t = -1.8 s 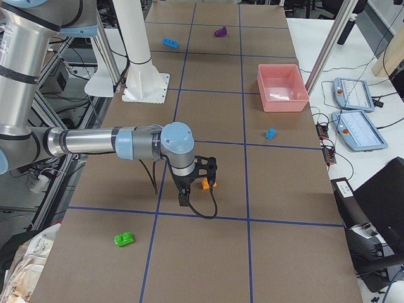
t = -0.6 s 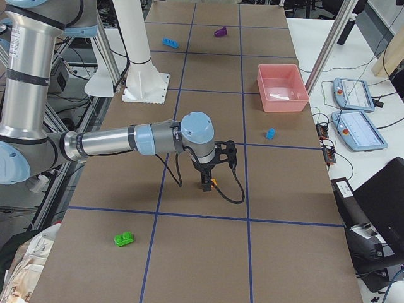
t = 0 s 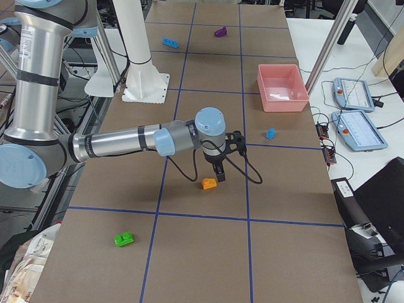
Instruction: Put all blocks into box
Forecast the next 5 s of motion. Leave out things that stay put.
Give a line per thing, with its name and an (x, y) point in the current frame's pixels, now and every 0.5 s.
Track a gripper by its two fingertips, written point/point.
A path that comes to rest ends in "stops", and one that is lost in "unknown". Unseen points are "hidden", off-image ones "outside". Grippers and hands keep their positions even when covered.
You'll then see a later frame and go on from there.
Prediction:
orange block: (209, 184) (209, 184) (209, 184) (209, 183) (210, 183) (224, 164) (249, 129) (265, 110) (279, 93) (283, 90) (282, 93)
robot's right gripper: (215, 157)/(221, 177) (214, 159)/(220, 176) (210, 174)/(215, 191) (205, 183)/(209, 195) (206, 182)/(208, 188) (222, 161)/(224, 166) (246, 127)/(247, 132) (270, 103)/(271, 108) (278, 89)/(279, 93) (277, 89)/(278, 93) (278, 93)/(279, 97)

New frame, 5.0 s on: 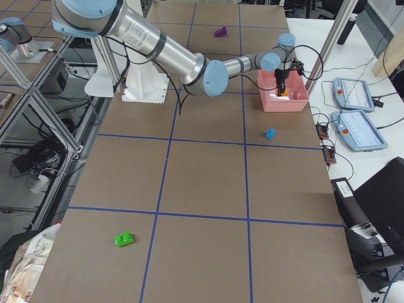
purple block: (220, 32) (220, 32) (220, 32) (220, 32) (220, 32) (220, 32) (220, 32) (220, 32) (228, 34) (237, 39) (248, 53)
robot's left gripper: outside outside outside (222, 2)/(219, 7) (223, 11)/(223, 17) (222, 21)/(224, 26) (223, 28)/(225, 33) (223, 32)/(224, 35) (226, 33)/(226, 35) (242, 37)/(242, 39) (261, 45)/(261, 47)
robot's right gripper: (278, 93)/(279, 97) (279, 89)/(282, 100) (278, 84)/(281, 94) (262, 92)/(265, 103) (242, 111)/(248, 124) (226, 136)/(234, 153) (219, 145)/(227, 163) stops

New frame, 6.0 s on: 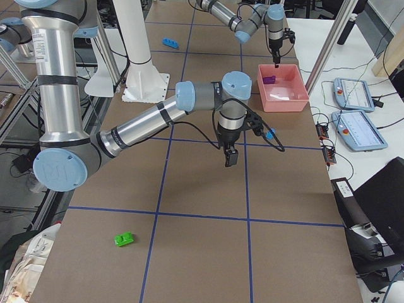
small blue block: (270, 134) (270, 134) (270, 134) (270, 134) (270, 134) (270, 134) (270, 134) (270, 134) (272, 134) (275, 131) (280, 113)
robot's left gripper: (274, 63)/(275, 68) (269, 62)/(271, 70) (256, 55)/(256, 62) (236, 37)/(234, 44) (222, 20)/(216, 26) (220, 18)/(214, 24) stops
robot's right gripper: (221, 147)/(228, 165) (225, 146)/(232, 164) (236, 138)/(242, 156) (247, 135)/(251, 151) (255, 129)/(256, 144) (262, 128)/(260, 140) (269, 123)/(265, 134) (270, 126)/(266, 137) (269, 129)/(266, 137) (274, 131)/(273, 136) (280, 114)/(279, 119)

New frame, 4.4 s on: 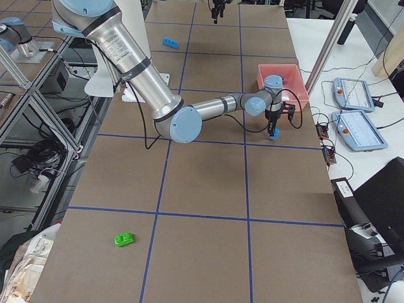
small blue block: (275, 134) (279, 115) (284, 97) (279, 84) (274, 82) (271, 85) (267, 87) stops
robot's left gripper: (220, 19)/(215, 25) (219, 18)/(214, 24) (215, 13)/(211, 20) (215, 13)/(210, 19) (215, 13)/(210, 19) (215, 13)/(210, 19) (214, 13)/(210, 20) (207, 17)/(203, 23) (195, 28)/(190, 35) (185, 34)/(179, 40) (177, 37)/(170, 42)
robot's right gripper: (273, 132)/(272, 136) (279, 118)/(279, 123) (282, 93)/(282, 97) (277, 81)/(277, 84) (271, 83)/(272, 86) (269, 81)/(270, 87) (269, 74)/(271, 83) (266, 74)/(268, 85) (259, 90)/(262, 101) (252, 101)/(257, 114) (251, 103)/(256, 116)

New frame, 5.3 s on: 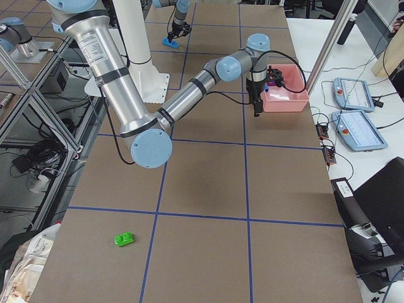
long blue block: (170, 43) (170, 43) (170, 43) (170, 43) (171, 43) (181, 44) (196, 45) (217, 45) (239, 51) (259, 58) (268, 71)
robot's left gripper: (176, 37)/(169, 43) (174, 39)/(167, 45) (172, 42)/(166, 47) (171, 44)/(167, 47) (172, 44)/(169, 46) (181, 44)/(179, 47) (196, 45)/(195, 47) (217, 46)/(217, 48) (246, 55)/(248, 57) (269, 61)/(271, 64) (274, 70)/(277, 73)
robot's right gripper: (251, 103)/(256, 116) (251, 103)/(257, 116) (251, 103)/(256, 116) (251, 103)/(257, 116) (252, 103)/(257, 116) (251, 104)/(257, 117) (248, 117)/(255, 131) (235, 135)/(242, 150) (221, 152)/(228, 168) (206, 166)/(212, 184) (192, 175)/(197, 194)

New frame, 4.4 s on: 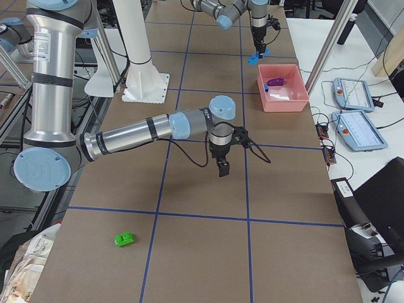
long blue block: (258, 56) (267, 70) (276, 83) (283, 93) stops
robot's left gripper: (267, 60)/(269, 63) (274, 69)/(277, 72) (269, 71)/(275, 78) (258, 64)/(262, 72) (236, 48)/(234, 55) (222, 31)/(217, 38) (219, 26)/(214, 31) stops
robot's right gripper: (208, 164)/(214, 182) (194, 174)/(199, 193) (189, 179)/(193, 198) (175, 189)/(177, 209) (159, 204)/(160, 225) (141, 217)/(143, 239) (128, 225)/(130, 247) (125, 221)/(126, 242) (127, 227)/(128, 241) (126, 232)/(129, 246) (128, 236)/(129, 244)

